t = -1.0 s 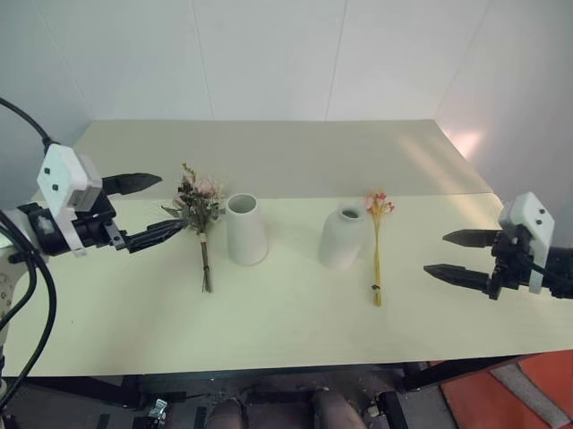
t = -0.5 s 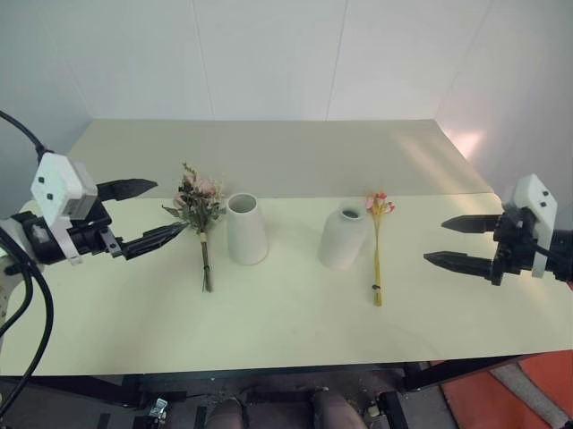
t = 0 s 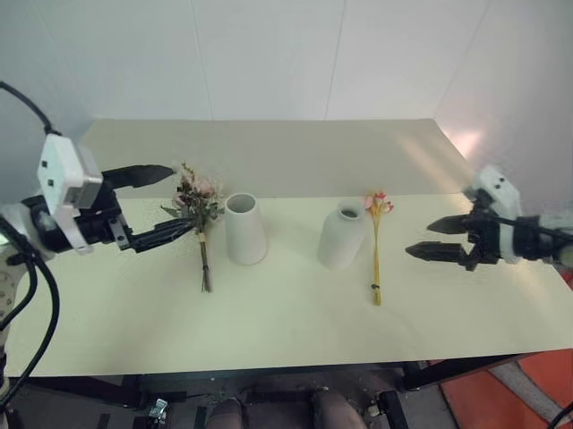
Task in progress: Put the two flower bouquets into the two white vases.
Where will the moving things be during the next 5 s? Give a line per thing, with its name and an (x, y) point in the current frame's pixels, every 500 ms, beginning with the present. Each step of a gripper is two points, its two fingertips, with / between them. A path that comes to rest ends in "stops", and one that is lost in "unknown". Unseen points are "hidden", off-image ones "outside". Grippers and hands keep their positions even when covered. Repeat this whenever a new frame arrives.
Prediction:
yellow wheat bouquet with red and pink flowers: (377, 240) (377, 240) (377, 240) (381, 229) (399, 144) (412, 53) (387, 75) (393, 110) (400, 145) (404, 152) (412, 153)
left gripper: (176, 171)/(197, 223) (195, 172)/(215, 224) (206, 175)/(225, 226) (209, 174)/(227, 226) (208, 174)/(226, 224) (206, 175)/(225, 222) (207, 176)/(225, 223) (195, 174)/(217, 216) (184, 173)/(209, 209) (174, 201)/(196, 220) (191, 238)/(202, 238)
right gripper: (426, 228)/(405, 250) (399, 238)/(380, 252) (383, 247)/(369, 259) (384, 236)/(379, 243) (393, 164)/(388, 171) (390, 92)/(385, 98) (366, 122)/(361, 128) (372, 151)/(355, 165) (378, 180)/(349, 202) (387, 196)/(366, 230) (394, 206)/(381, 247)

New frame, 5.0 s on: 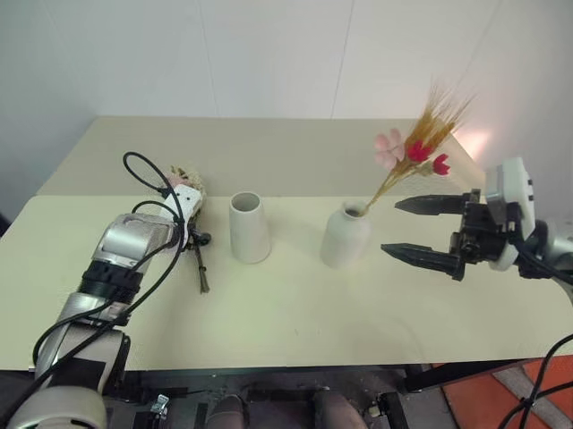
pink rose bouquet with greenery: (192, 221) (176, 213) (124, 70) (173, 57) (218, 67) (262, 76) (263, 71) (271, 93) (269, 119) (267, 126) (266, 132)
left gripper: (191, 238)/(202, 238) (167, 225)/(176, 227) (128, 73)/(138, 79) (177, 64)/(186, 70) (219, 88)/(228, 93) (261, 112)/(269, 116) (261, 102)/(270, 106) (262, 124)/(278, 134) (231, 156)/(258, 178) (188, 175)/(216, 206) (153, 190)/(183, 229)
right gripper: (394, 206)/(381, 247) (399, 212)/(385, 256) (390, 218)/(377, 261) (391, 215)/(376, 258) (392, 214)/(376, 258) (394, 214)/(377, 257) (393, 217)/(375, 261) (394, 220)/(376, 263) (396, 220)/(379, 263) (400, 219)/(383, 258) (403, 218)/(386, 255)

